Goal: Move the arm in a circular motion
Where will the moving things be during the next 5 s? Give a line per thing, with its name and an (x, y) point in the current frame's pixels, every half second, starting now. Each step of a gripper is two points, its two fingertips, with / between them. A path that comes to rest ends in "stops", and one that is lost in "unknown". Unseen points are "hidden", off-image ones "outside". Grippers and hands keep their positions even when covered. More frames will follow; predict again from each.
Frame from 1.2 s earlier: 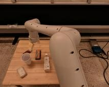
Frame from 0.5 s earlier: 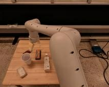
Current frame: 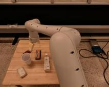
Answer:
robot's right gripper: (31, 51)/(38, 44) (30, 51)/(38, 44) (30, 51)/(38, 44) (32, 50)/(39, 44) (35, 44)/(42, 38) (33, 43)/(39, 37) (27, 47)/(33, 40) (18, 56)/(24, 46) (16, 64)/(24, 52) (31, 65)/(39, 55) (42, 60)/(51, 52)

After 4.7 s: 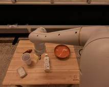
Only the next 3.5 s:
robot's right gripper: (35, 64)/(44, 54) (45, 56)/(54, 49) (47, 50)/(56, 44) (41, 45)/(49, 39) (32, 45)/(40, 37) (21, 51)/(28, 41) (14, 62)/(19, 48) (22, 69)/(29, 55)

